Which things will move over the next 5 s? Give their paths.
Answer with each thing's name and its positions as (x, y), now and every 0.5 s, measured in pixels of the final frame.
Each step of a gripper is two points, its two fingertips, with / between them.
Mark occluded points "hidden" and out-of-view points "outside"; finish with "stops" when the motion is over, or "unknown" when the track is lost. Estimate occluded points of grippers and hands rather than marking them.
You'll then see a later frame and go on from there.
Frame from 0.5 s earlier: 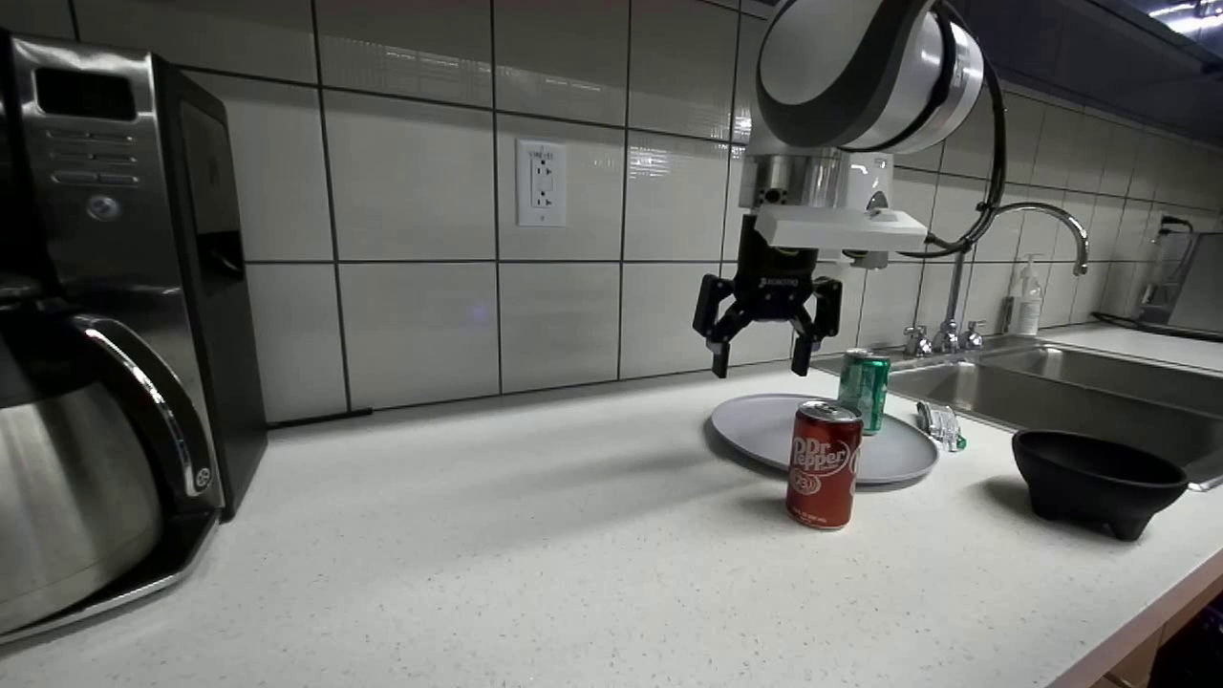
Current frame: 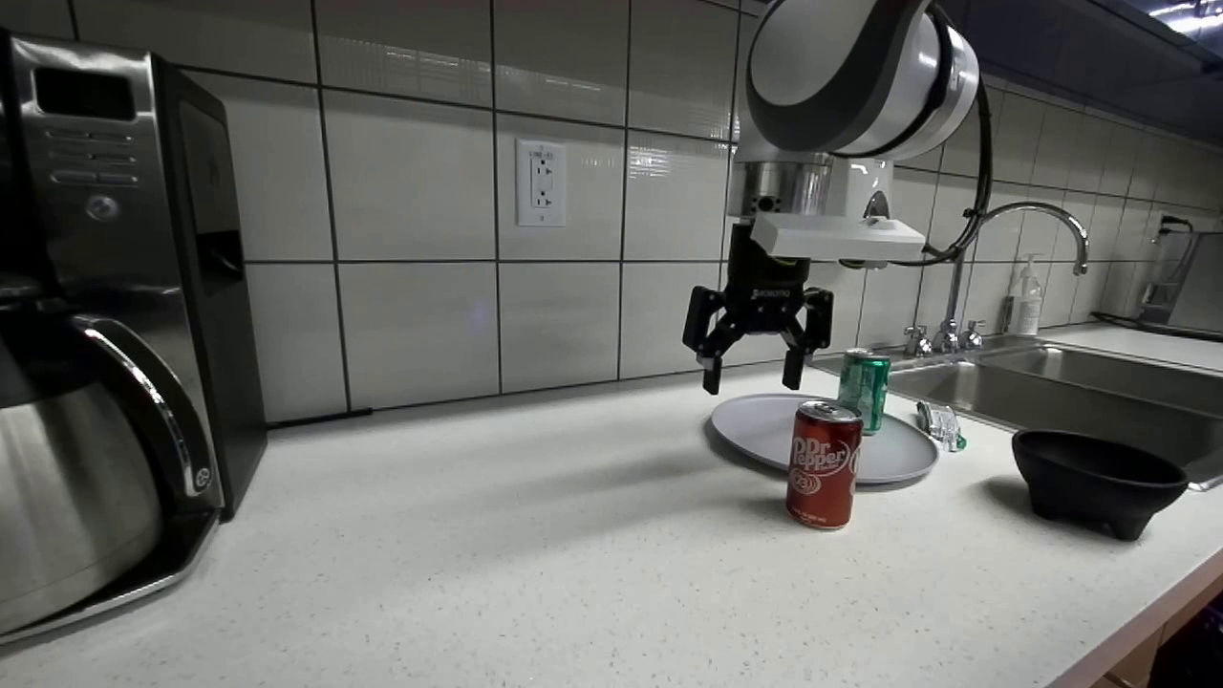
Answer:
red Dr Pepper can: (824, 464) (824, 464) (824, 464) (824, 464) (824, 464) (824, 464) (822, 464) (820, 463) (801, 422) (801, 390) (811, 385)
gripper: (786, 387)/(715, 393) (799, 401)/(728, 410) (824, 405)/(752, 414) (857, 406)/(783, 415) (860, 409)/(787, 418) (862, 418)/(789, 428) (856, 429)/(793, 439) (846, 433)/(797, 440) (825, 398)/(778, 403) (826, 368)/(780, 371) (848, 356)/(804, 358)

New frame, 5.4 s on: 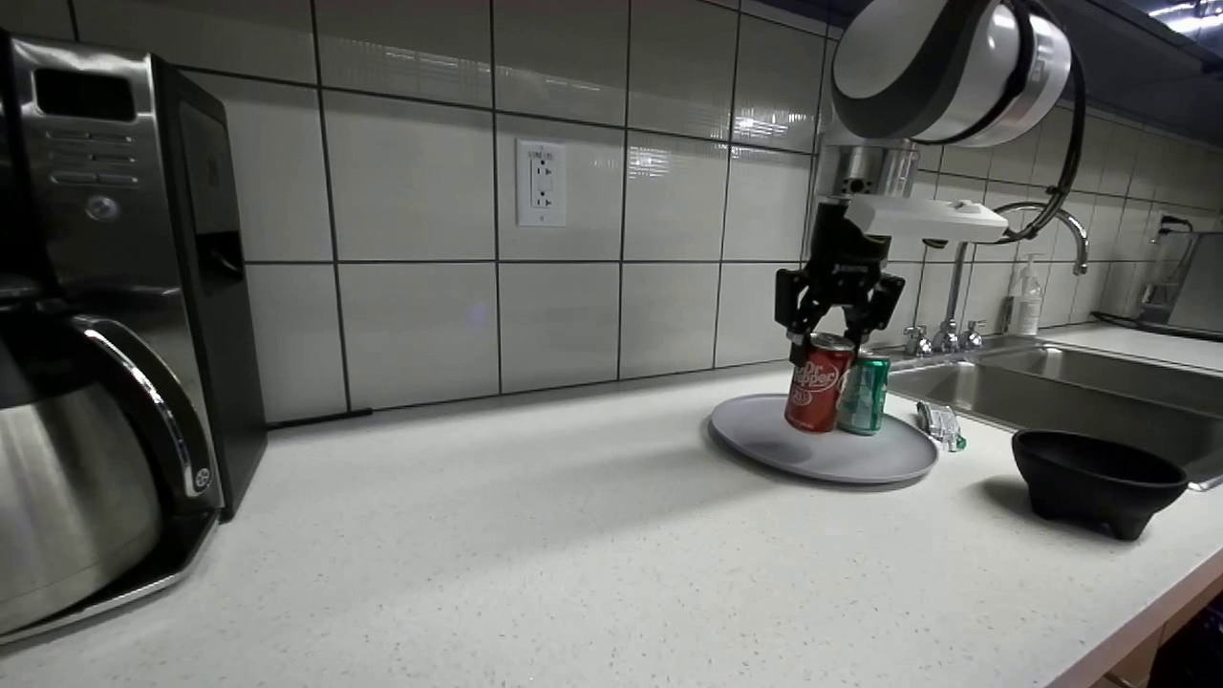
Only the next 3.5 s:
red Dr Pepper can: (818, 382) (806, 392) (801, 403) stops
gripper: (843, 363)/(800, 366) (830, 374)/(789, 377) (825, 378)/(781, 381) (828, 357)/(767, 360) (821, 343)/(759, 345) (816, 344)/(749, 346) (816, 349)/(739, 351) unknown

